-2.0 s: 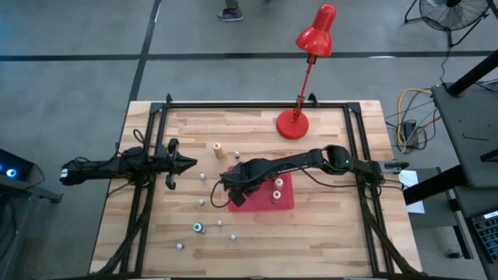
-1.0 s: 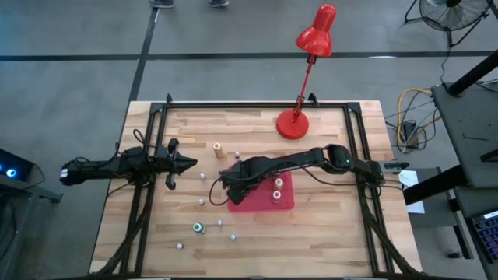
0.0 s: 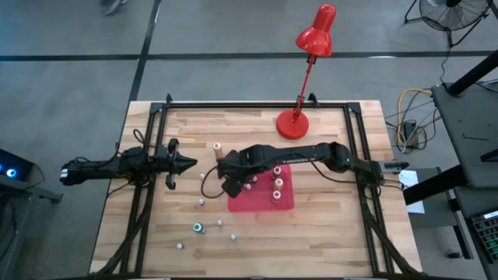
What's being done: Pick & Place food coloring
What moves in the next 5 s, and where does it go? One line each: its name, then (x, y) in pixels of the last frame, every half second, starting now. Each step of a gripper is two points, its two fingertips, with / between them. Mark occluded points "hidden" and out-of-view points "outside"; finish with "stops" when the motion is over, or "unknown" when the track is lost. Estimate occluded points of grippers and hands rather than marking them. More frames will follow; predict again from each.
robot's right gripper: (239, 178)/(243, 173) (240, 166)/(243, 158) (239, 154)/(239, 141) (240, 153)/(239, 141) (239, 156)/(238, 145) (237, 159)/(236, 148) (238, 158)/(236, 151) (237, 156)/(237, 153) (240, 150)/(240, 148) (244, 144)/(245, 142) (249, 164)/(250, 162)

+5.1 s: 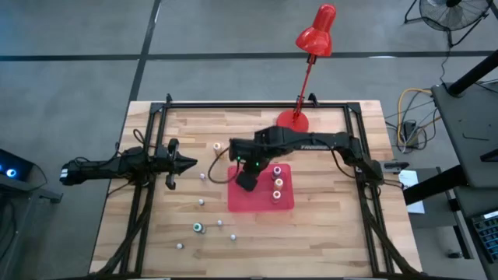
robot's right gripper: (249, 169)/(250, 168) (248, 188)/(250, 186) (248, 189)/(249, 187) (251, 192)/(252, 191) (253, 189)/(254, 188) (253, 188)/(254, 186) (251, 186)/(253, 184) (251, 188)/(255, 183) (254, 182)/(258, 177) (250, 181)/(252, 172) (247, 207)/(242, 194)

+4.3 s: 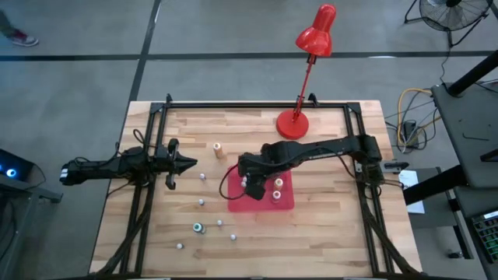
robot's right gripper: (254, 178)/(256, 172) (247, 195)/(245, 183) (241, 219)/(235, 207) (236, 241)/(229, 230) (239, 244)/(232, 233) (238, 245)/(231, 234) (235, 245)/(229, 235) (234, 242)/(230, 234) (233, 240)/(231, 236) (230, 239)/(229, 237) (225, 219)/(224, 216)

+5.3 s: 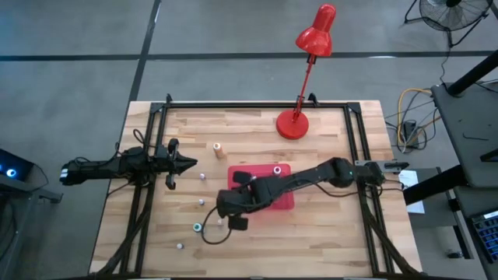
robot's right gripper: (231, 202)/(231, 200) (234, 187)/(236, 185) (237, 187)/(239, 185) (238, 188)/(240, 187) (241, 191)/(243, 191) (243, 194)/(245, 193) (244, 192)/(246, 191) (244, 189)/(246, 188) (243, 189)/(245, 188) stops

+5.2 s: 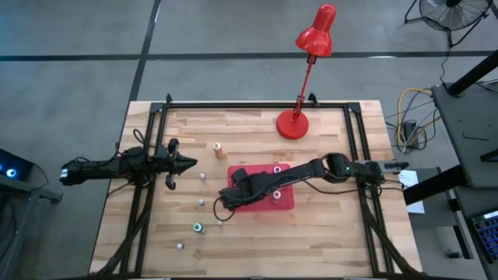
robot's right gripper: (241, 190)/(246, 187) (236, 187)/(241, 182) (229, 200)/(231, 190) (220, 217)/(217, 204) (219, 222)/(216, 210) (220, 228)/(217, 216) (219, 229)/(216, 218) (221, 229)/(218, 218) (220, 227)/(218, 221) stops

